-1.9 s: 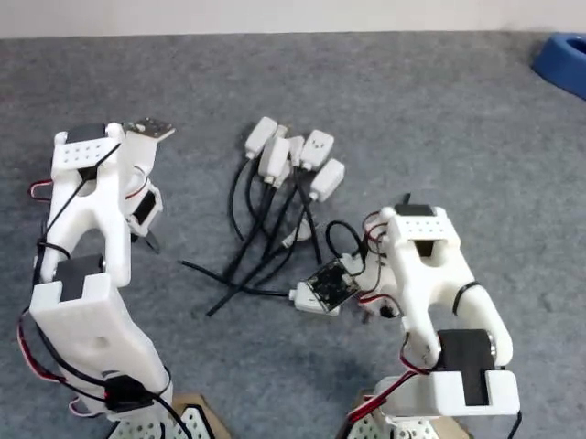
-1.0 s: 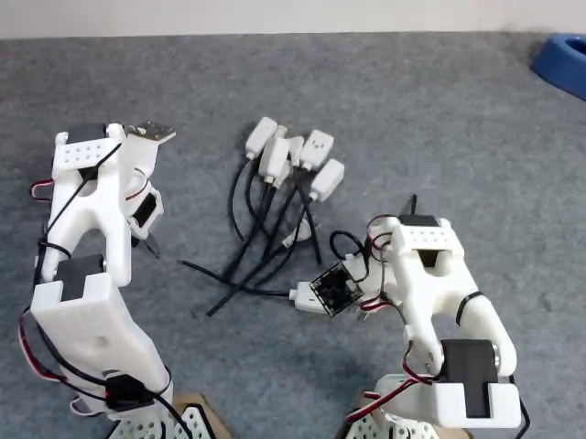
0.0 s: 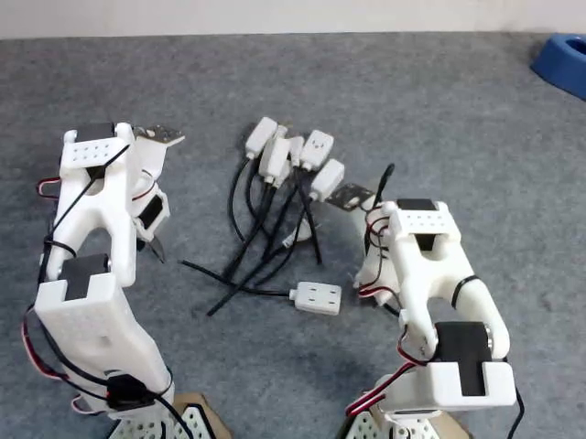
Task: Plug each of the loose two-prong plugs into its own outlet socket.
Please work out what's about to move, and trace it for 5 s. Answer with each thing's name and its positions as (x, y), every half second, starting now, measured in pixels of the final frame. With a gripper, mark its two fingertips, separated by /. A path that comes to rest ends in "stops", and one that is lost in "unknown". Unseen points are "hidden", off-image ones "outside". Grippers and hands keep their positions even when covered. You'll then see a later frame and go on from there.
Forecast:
white two-prong plug with black cord: (385, 293) (383, 298) (384, 304) (386, 299) (386, 297) (385, 294) (385, 294) (385, 292) (386, 265) (373, 254) (351, 254)
left gripper: (157, 262)/(165, 262) (157, 263)/(165, 263) (157, 263)/(165, 263) (157, 263)/(165, 263) (157, 264)/(164, 264) (157, 264)/(164, 264) (157, 264)/(164, 264) (157, 264)/(164, 264) (157, 239)/(166, 239) (144, 214)/(163, 214) (123, 189)/(156, 189)
right gripper: (357, 282)/(368, 266) (355, 286)/(365, 270) (354, 292)/(364, 275) (356, 284)/(366, 269) (356, 282)/(367, 267) (355, 277)/(367, 262) (355, 277)/(366, 262) (354, 275)/(365, 260) (360, 255)/(374, 241) (352, 246)/(367, 233) (332, 244)/(348, 233)

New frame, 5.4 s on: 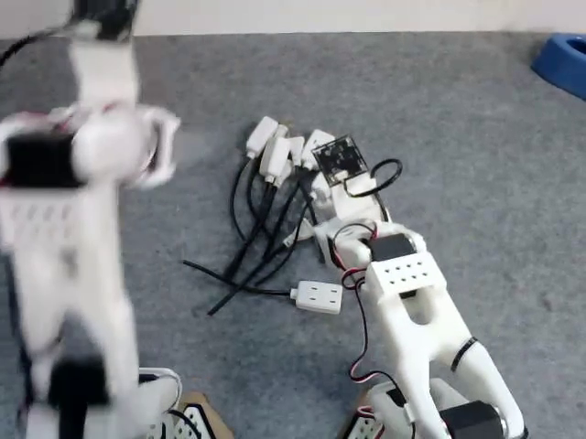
white two-prong plug with black cord: (333, 254) (311, 269) (289, 283) (278, 292) (273, 295) (270, 296) (268, 298) (271, 294) (276, 289) (288, 284) (301, 280)
left gripper: (105, 169)/(151, 169) (124, 201)/(186, 197) (143, 232)/(221, 225) (166, 239)/(246, 249) (172, 236)/(251, 254) (172, 236)/(250, 254) (172, 236)/(250, 253) (171, 237)/(250, 249) (169, 239)/(249, 243) (166, 239)/(247, 241) (162, 237)/(244, 239)
right gripper: (316, 242)/(332, 232) (292, 258)/(308, 246) (269, 273)/(283, 259) (253, 283)/(267, 268) (247, 287)/(259, 272) (242, 289)/(255, 274) (238, 291)/(251, 276) (241, 288)/(253, 272) (245, 284)/(257, 267) (257, 280)/(269, 264) (271, 278)/(283, 262)

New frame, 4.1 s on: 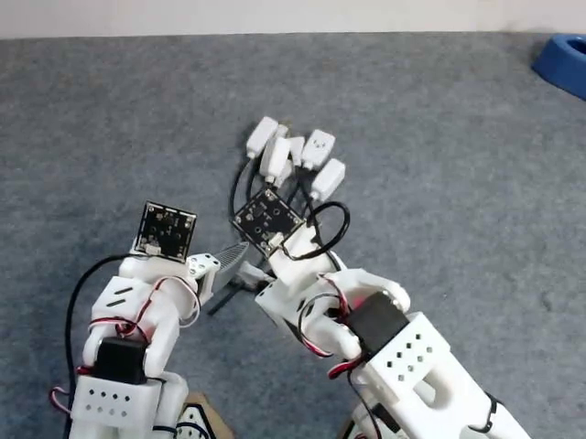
white two-prong plug with black cord: (277, 288) (291, 284) (304, 279) (317, 274) (347, 263) (356, 250) (356, 256) (370, 258) (361, 260) (352, 262) (363, 261)
right gripper: (246, 283)/(258, 266) (260, 280)/(272, 264) (274, 277)/(286, 261) (287, 274)/(299, 259) (312, 277)/(323, 261) (322, 273)/(330, 256) (329, 282)/(332, 265) (344, 283)/(348, 266) (336, 285)/(339, 268) (328, 288)/(330, 270) (339, 287)/(341, 270)

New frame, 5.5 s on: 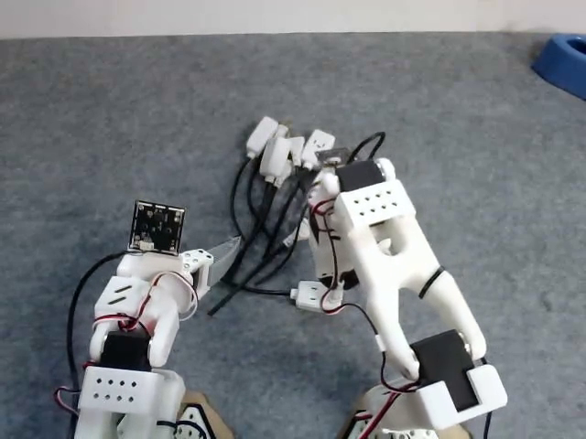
white two-prong plug with black cord: (353, 262) (351, 262) (358, 262) (343, 266) (337, 267) (332, 265) (336, 267) (336, 270) (334, 270) stops
right gripper: (329, 287)/(331, 270) (327, 288)/(329, 271) (335, 289)/(336, 271) (321, 292)/(322, 275) (316, 294)/(316, 277) (312, 293)/(312, 275) (315, 295)/(315, 278) (315, 297)/(315, 280) (313, 297)/(313, 280) stops

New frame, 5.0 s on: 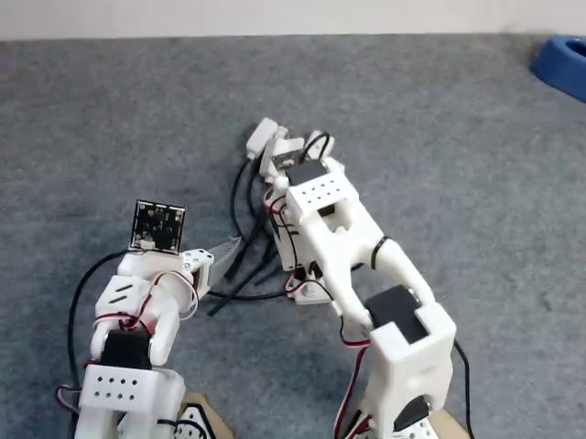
white outlet socket with black cord: (283, 292) (286, 301) (287, 307) (287, 308) (283, 310) (281, 311) (281, 310) (281, 310) (281, 309) (287, 306) (288, 305)
white two-prong plug with black cord: (331, 273) (334, 273) (336, 276) (336, 282) (331, 285) (329, 286) (330, 286) (331, 287) (333, 288) (337, 275) (339, 271)
left gripper: (161, 239)/(242, 238) (161, 239)/(242, 238) (161, 239)/(242, 238) (161, 239)/(242, 238) (161, 239)/(242, 238) (161, 239)/(242, 238) (161, 239)/(242, 238) (161, 239)/(242, 238) (161, 239)/(242, 238) (161, 239)/(242, 238) (184, 255)/(260, 277)
right gripper: (309, 296)/(309, 279) (312, 300)/(311, 283) (314, 304)/(312, 286) (312, 306)/(310, 288) (308, 307)/(306, 290) (306, 308)/(305, 291) (307, 308)/(305, 291) (307, 308)/(305, 289) (308, 307)/(305, 287) (312, 287)/(333, 263) (431, 233)/(472, 227)

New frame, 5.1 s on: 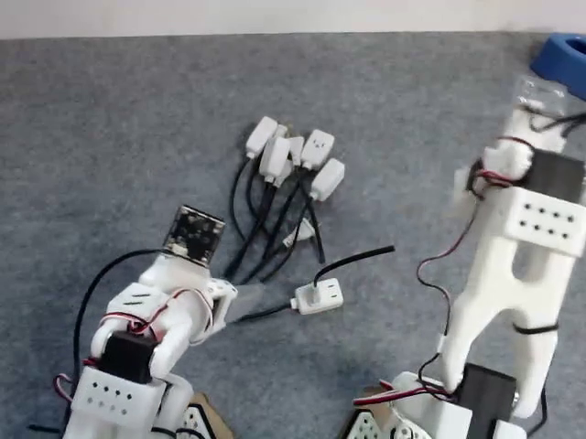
white outlet socket with black cord: (288, 305) (289, 303) (291, 300) (282, 292) (146, 220) (83, 183) (38, 155) (32, 153) (28, 152) (30, 156) (32, 160)
white two-prong plug with black cord: (340, 271) (347, 268) (366, 262) (364, 265) hidden hidden hidden hidden (5, 149) stops
left gripper: (190, 259)/(266, 287) (246, 268)/(290, 310) (311, 285)/(328, 320) (303, 278)/(311, 302) (154, 187)/(172, 197) (75, 159)/(100, 165) (14, 146)/(44, 151) (37, 207)/(105, 213) (62, 259)/(159, 269) (97, 276)/(187, 295) (133, 293)/(214, 321)
right gripper: (463, 219)/(508, 219) (433, 269)/(460, 269) (417, 291)/(430, 291) (416, 291)/(430, 291) (414, 292)/(427, 292) stops

